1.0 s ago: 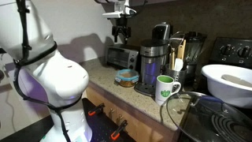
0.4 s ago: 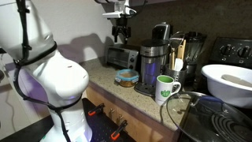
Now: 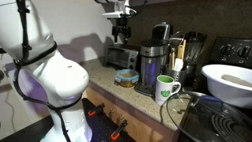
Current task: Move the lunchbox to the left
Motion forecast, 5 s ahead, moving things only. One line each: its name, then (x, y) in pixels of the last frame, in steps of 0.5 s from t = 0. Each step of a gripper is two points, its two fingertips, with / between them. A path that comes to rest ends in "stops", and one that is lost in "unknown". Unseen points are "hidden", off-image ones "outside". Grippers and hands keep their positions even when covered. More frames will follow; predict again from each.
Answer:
glass lunchbox with blue lid: (127, 78) (127, 78) (127, 78) (127, 78) (127, 78) (127, 78) (127, 78) (127, 79) (125, 79) (121, 76) (114, 74)
gripper: (125, 44)/(116, 42) (119, 48)/(110, 47) (114, 58)/(104, 57) (117, 66)/(107, 67) (119, 68)/(109, 70) (120, 72)/(110, 73) (119, 74)/(113, 75) (118, 74)/(116, 75) (117, 73)/(115, 74) (114, 70)/(112, 71) (107, 68)/(105, 68)

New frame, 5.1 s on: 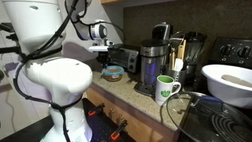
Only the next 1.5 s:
gripper: (106, 68)/(104, 68) (103, 67)/(101, 67) (103, 65)/(99, 64) (108, 58)/(99, 56)

